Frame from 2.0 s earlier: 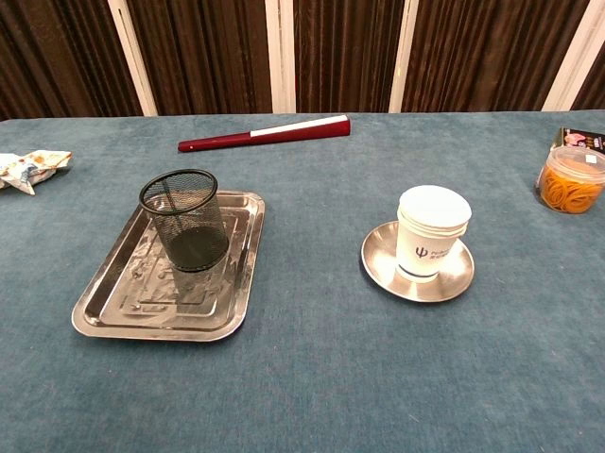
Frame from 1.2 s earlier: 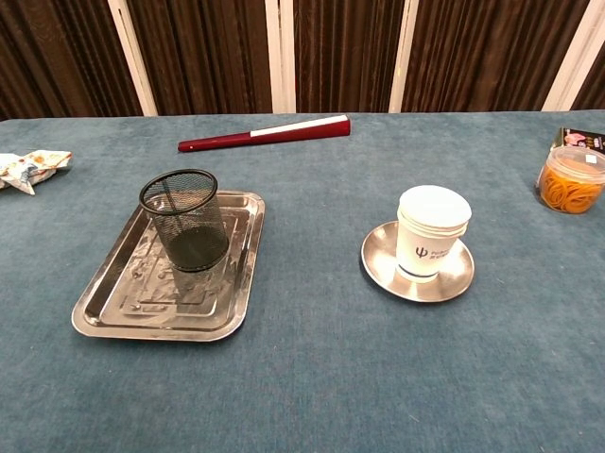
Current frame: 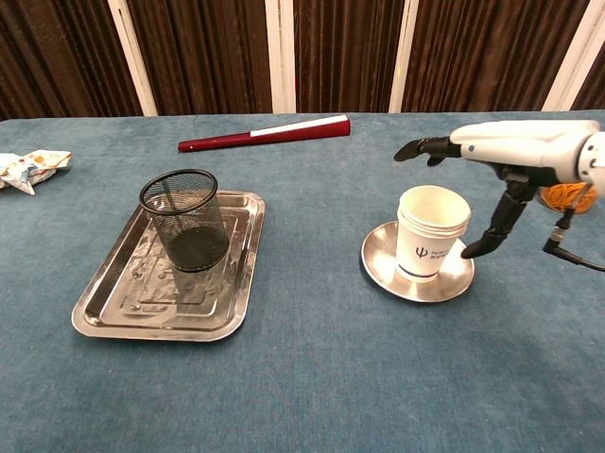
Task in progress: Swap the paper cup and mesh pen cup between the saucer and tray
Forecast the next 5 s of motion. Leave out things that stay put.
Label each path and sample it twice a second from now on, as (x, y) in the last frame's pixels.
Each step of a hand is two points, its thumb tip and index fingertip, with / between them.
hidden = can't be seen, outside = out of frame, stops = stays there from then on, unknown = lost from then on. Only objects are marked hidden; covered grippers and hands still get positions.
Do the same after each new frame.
white paper cup: (428, 231) (427, 236) (373, 201) (326, 199) (321, 205) stops
black mesh pen cup: (186, 219) (186, 219) (186, 219) (186, 219) (186, 219) (186, 219) (186, 219) (186, 219) (186, 219) (183, 214) (227, 213)
left robot hand: outside outside outside outside outside outside outside (115, 214)/(164, 129) (185, 237)/(227, 158) (198, 227)/(220, 178) (240, 222)/(262, 174)
right robot hand: (462, 255)/(395, 159) (444, 258)/(401, 200) (384, 214)/(349, 162) (334, 210)/(306, 163) (335, 204)/(283, 118) (565, 210)/(514, 89) outside outside outside outside outside

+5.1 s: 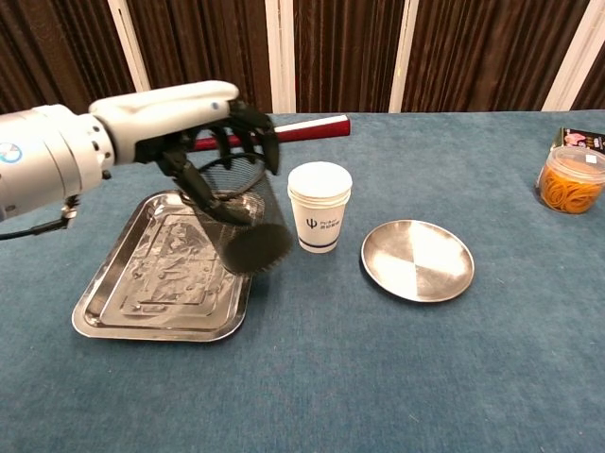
white paper cup: (320, 205) (320, 205) (320, 205) (320, 205) (320, 205) (320, 205) (314, 204) (306, 205) (285, 166) (193, 175) (174, 201)
black mesh pen cup: (238, 213) (284, 254) (290, 278) stops
left robot hand: (251, 222)/(274, 173) (296, 271)/(341, 210) (312, 300)/(373, 228) (322, 282)/(388, 200) (380, 176)/(420, 87) (356, 193)/(383, 123) (332, 214)/(363, 151) (309, 217)/(334, 173) (285, 176)/(308, 130) (192, 185)/(216, 142) (171, 217)/(213, 155)

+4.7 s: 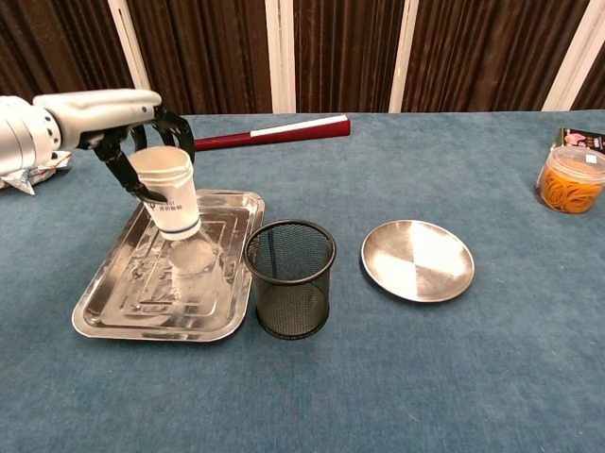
white paper cup: (168, 192) (178, 208) stops
black mesh pen cup: (291, 277) (291, 277) (291, 277) (291, 277) (291, 277) (291, 277) (293, 279) (339, 231) (429, 208) (442, 220) (434, 230)
left robot hand: (166, 200)/(191, 160) (173, 228)/(227, 151) outside outside outside outside outside outside outside outside outside
right robot hand: outside outside outside (432, 307)/(347, 194) (382, 321)/(296, 213) (334, 323)/(256, 225) (311, 310)/(252, 233) (353, 254)/(304, 189) (444, 224)/(397, 165) (455, 237)/(407, 173) (519, 226)/(453, 133)

